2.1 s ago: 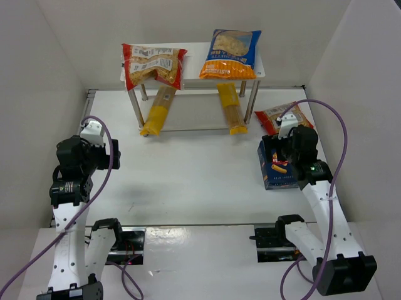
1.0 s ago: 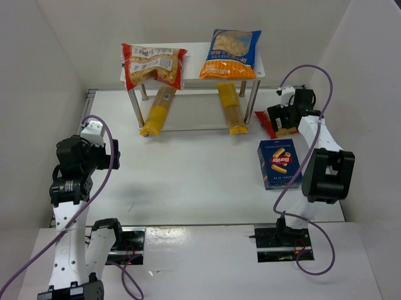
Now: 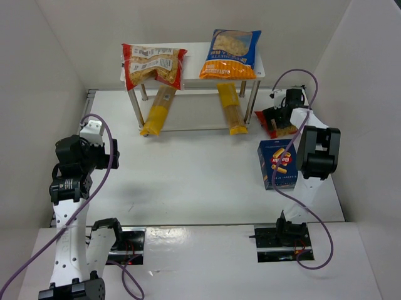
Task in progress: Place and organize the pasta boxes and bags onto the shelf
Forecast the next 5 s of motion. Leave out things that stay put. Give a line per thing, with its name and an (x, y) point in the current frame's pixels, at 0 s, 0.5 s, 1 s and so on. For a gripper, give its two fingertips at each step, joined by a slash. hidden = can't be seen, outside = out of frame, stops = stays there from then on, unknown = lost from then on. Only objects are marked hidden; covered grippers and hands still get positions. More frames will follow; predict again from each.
red and clear pasta bag: (285, 120) (283, 119) (281, 120) (279, 122) (273, 126) (234, 158) (207, 175) (187, 176) (191, 162) (195, 147) (198, 130)
robot's right gripper: (269, 129)/(286, 124) (275, 125)/(279, 123) (277, 123)/(277, 123) (279, 117)/(279, 117) (275, 120)/(275, 120) (242, 149)/(242, 149) (211, 165)/(211, 165) (191, 166)/(191, 166) (193, 151)/(193, 151) (197, 138)/(197, 138) (199, 119)/(199, 119)

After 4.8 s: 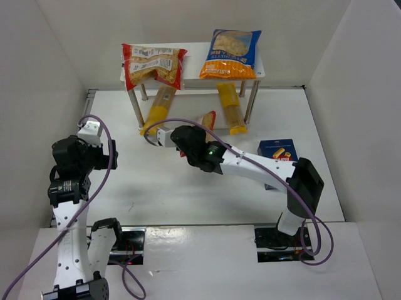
red and clear pasta bag: (197, 133) (199, 124) (198, 117) (196, 114) (196, 116) stops
robot's right gripper: (198, 125)/(198, 125) (204, 111)/(204, 111) (199, 112)/(199, 112) (198, 109)/(198, 109) (202, 110)/(202, 110) (199, 123)/(203, 109) (199, 124)/(205, 107) (203, 146)/(209, 125) (255, 137)/(276, 126) (271, 144)/(293, 140) (270, 145)/(291, 141)

